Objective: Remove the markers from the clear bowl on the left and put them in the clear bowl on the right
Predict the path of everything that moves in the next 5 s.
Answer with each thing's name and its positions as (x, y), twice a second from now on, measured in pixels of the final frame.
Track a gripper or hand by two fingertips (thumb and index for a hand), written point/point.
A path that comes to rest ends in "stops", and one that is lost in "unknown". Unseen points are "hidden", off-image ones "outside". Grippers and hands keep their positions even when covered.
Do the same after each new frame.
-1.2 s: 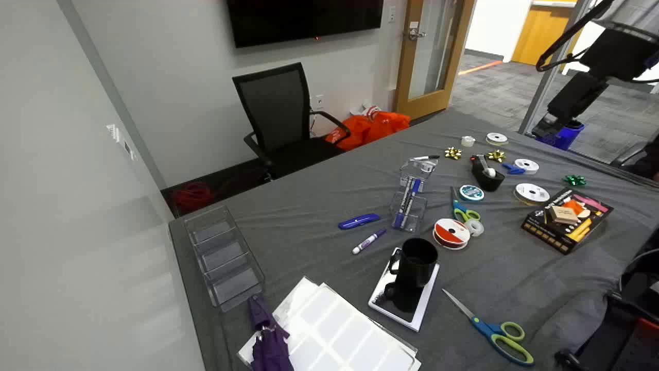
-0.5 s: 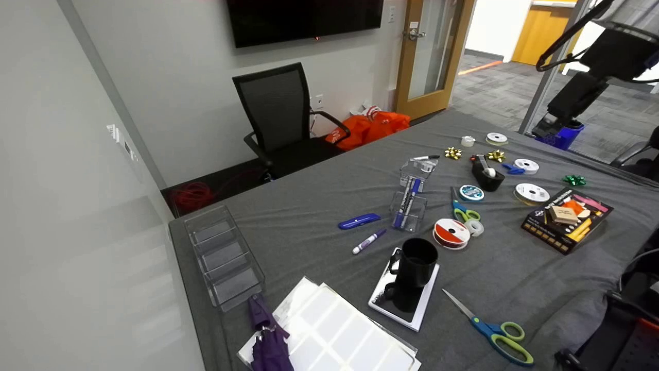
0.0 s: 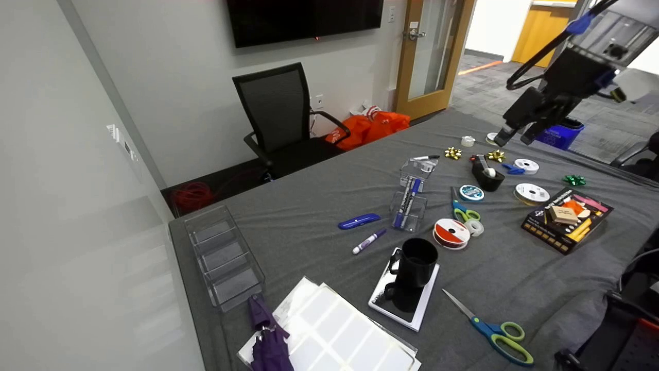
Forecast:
human hand: outside outside (643, 150)/(633, 157) (630, 157)/(619, 164) (626, 165)/(617, 169) (638, 143)/(628, 149) (643, 123)/(633, 132) (643, 121)/(632, 131) (641, 129)/(630, 138) (643, 126)/(633, 135) (649, 122)/(640, 130)
gripper: (524, 139)/(500, 141) (498, 156)/(463, 154) (465, 164)/(432, 157) (443, 174)/(412, 164) (432, 172)/(403, 162) (430, 172)/(403, 162) (429, 172)/(402, 162) (431, 180)/(405, 170) (430, 189)/(405, 180) (423, 192)/(407, 186) (419, 191)/(411, 188)

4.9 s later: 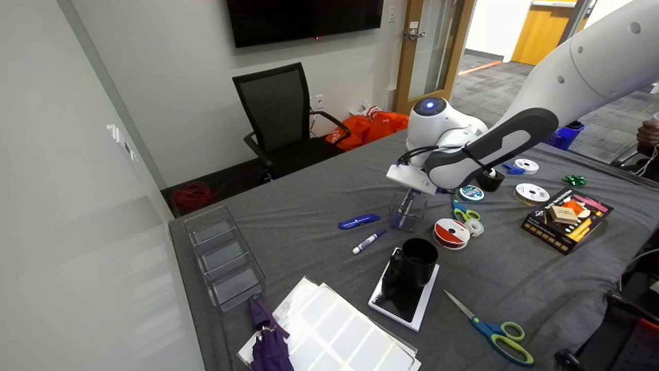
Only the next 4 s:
blue marker: (405, 203) (405, 201) (407, 183) (414, 159) (437, 139) (438, 134) (433, 145) (429, 158) (424, 170)
blue marker: (408, 204) (409, 202) (411, 185) (418, 161) (441, 141) (442, 136) (437, 147) (433, 158) (428, 169)
human hand: (648, 124)/(638, 132) (657, 109)/(652, 116) outside outside (650, 76)/(639, 79) (620, 102)/(605, 104) outside outside outside
gripper: (419, 191)/(411, 188) (420, 189)/(411, 186) (420, 172)/(411, 169) (430, 146)/(421, 143) (454, 130)/(445, 126) (459, 125)/(451, 122) (442, 145)/(436, 141) (441, 150)/(431, 144) (439, 145)/(422, 133)

